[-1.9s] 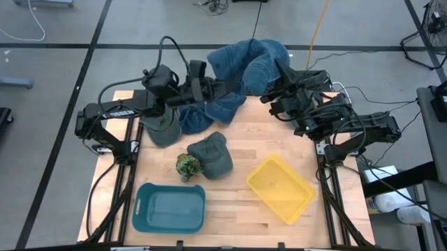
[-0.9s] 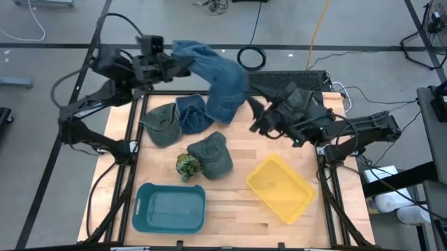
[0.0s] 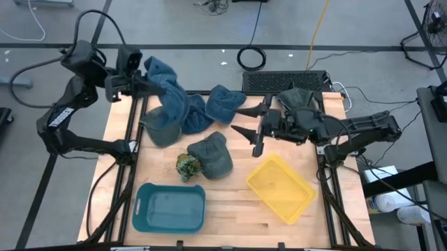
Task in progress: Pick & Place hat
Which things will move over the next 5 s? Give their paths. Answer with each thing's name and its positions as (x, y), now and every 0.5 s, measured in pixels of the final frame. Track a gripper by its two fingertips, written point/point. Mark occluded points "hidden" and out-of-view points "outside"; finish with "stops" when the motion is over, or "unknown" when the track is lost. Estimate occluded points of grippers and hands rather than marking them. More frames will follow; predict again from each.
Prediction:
blue denim cap: (168, 94) (162, 119) (160, 134) (156, 165) (152, 185) (159, 198) (168, 205) (177, 211) (176, 210) (175, 208) (164, 203)
robot's left gripper: (167, 90)/(166, 90) (164, 116)/(164, 116) (166, 132)/(166, 132) (161, 172)/(161, 172) (157, 191)/(156, 192) (159, 210)/(159, 211) (174, 219)/(174, 220) (178, 214)/(179, 214) (178, 216)/(178, 217) (174, 213)/(174, 213) (163, 205)/(164, 205)
robot's right gripper: (232, 125)/(235, 111) (232, 115)/(236, 101) (236, 103)/(241, 91) (237, 98)/(241, 86) (238, 96)/(242, 84) (239, 95)/(243, 83) (243, 94)/(247, 82) stops

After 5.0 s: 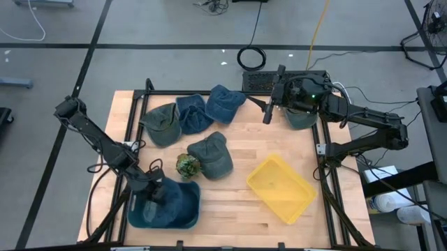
robot's left gripper: (163, 205)/(164, 205) (165, 204)/(167, 204) (156, 208)/(166, 206) (148, 212)/(160, 211) (157, 213)/(165, 212) (186, 192)/(183, 195) (197, 159)/(194, 170) (200, 139)/(199, 150) (200, 138)/(198, 148) (200, 139)/(197, 148) (194, 130)/(188, 137)
robot's right gripper: (245, 95)/(249, 82) (245, 95)/(249, 82) (245, 96)/(249, 83) (246, 99)/(249, 86) (245, 100)/(249, 86) (245, 99)/(249, 87) (244, 112)/(247, 103) (242, 129)/(245, 119) (236, 132)/(236, 128) (228, 132)/(231, 125) (218, 127)/(222, 116)

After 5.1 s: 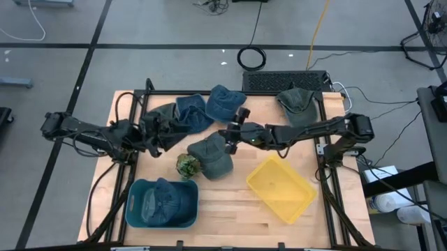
blue denim cap: (225, 104) (225, 103) (225, 102) (225, 101) (224, 99) (229, 92) (236, 86) (225, 99) (222, 105) (226, 117) (230, 128)
robot's left gripper: (193, 128)/(186, 135) (192, 128)/(185, 135) (192, 130)/(185, 136) (192, 136)/(183, 142) (191, 142)/(180, 147) (191, 142)/(180, 148) (191, 142)/(180, 148) (191, 142)/(181, 148) (191, 142)/(181, 148) (193, 139)/(183, 138) (193, 134)/(184, 128)
robot's right gripper: (218, 129)/(222, 119) (220, 130)/(222, 120) (222, 127)/(224, 118) (223, 118)/(225, 112) (223, 114)/(223, 114) (236, 102)/(236, 102) (245, 94)/(245, 94) (239, 102)/(239, 102) (244, 107)/(244, 107) (256, 110)/(256, 110) (268, 128)/(268, 128)

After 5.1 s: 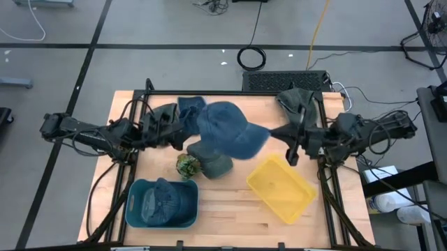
blue denim cap: (231, 130) (238, 149) (243, 158) (243, 158) (243, 156) (243, 153) (243, 153) (242, 153) (201, 132) (185, 127) (188, 136)
robot's left gripper: (194, 133)/(185, 126) (198, 125)/(194, 118) (193, 124)/(193, 118) (205, 136)/(210, 132) (207, 146)/(214, 142) (213, 141)/(218, 137) (215, 138)/(216, 136) (217, 137)/(217, 137) (204, 124)/(204, 124) (180, 113)/(180, 113) (177, 119)/(177, 119)
robot's right gripper: (270, 133)/(270, 133) (279, 149)/(279, 149) (282, 156)/(282, 156) (282, 156)/(282, 156) (281, 152)/(281, 152) (282, 154)/(282, 154) (282, 154)/(282, 154) (280, 155)/(280, 155) (280, 147)/(280, 139) (263, 130)/(265, 120) (257, 112)/(260, 104)

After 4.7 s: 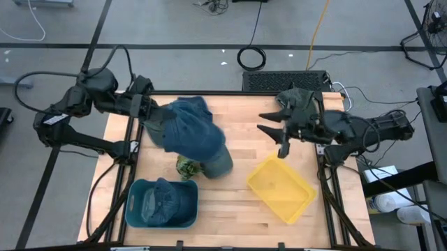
blue denim cap: (191, 131) (186, 140) (182, 156) (177, 175) (173, 191) (170, 194) (166, 197) (164, 200) (165, 201) stops
robot's left gripper: (177, 114)/(177, 114) (176, 123)/(176, 123) (174, 139)/(174, 139) (175, 165)/(175, 165) (169, 179)/(169, 179) (166, 183)/(166, 183) (159, 189)/(159, 189) (162, 196)/(162, 196) (169, 197)/(169, 197) (171, 201)/(171, 201) (165, 201)/(165, 201)
robot's right gripper: (257, 124)/(259, 115) (258, 101)/(262, 93) (262, 88)/(266, 81) (259, 93)/(263, 86) stops

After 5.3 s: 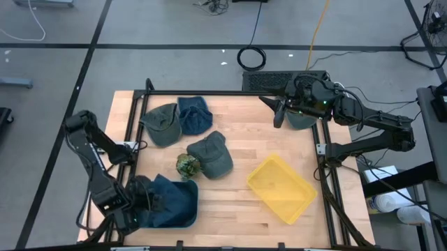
blue denim cap: (168, 202) (168, 203) (168, 203) (168, 204) (168, 204) (170, 204) (174, 204) (176, 204) stops
teal plastic bin: (162, 203) (162, 203) (162, 203) (162, 203) (162, 203) (166, 203) (170, 203) stops
robot's left gripper: (158, 200)/(158, 200) (161, 204)/(161, 204) (164, 203)/(164, 203) (165, 204)/(165, 204) (163, 203)/(166, 204) (162, 202)/(172, 203) (161, 200)/(177, 202) (159, 202)/(176, 203) (159, 201)/(176, 201) (161, 191)/(176, 191) (164, 174)/(177, 173)

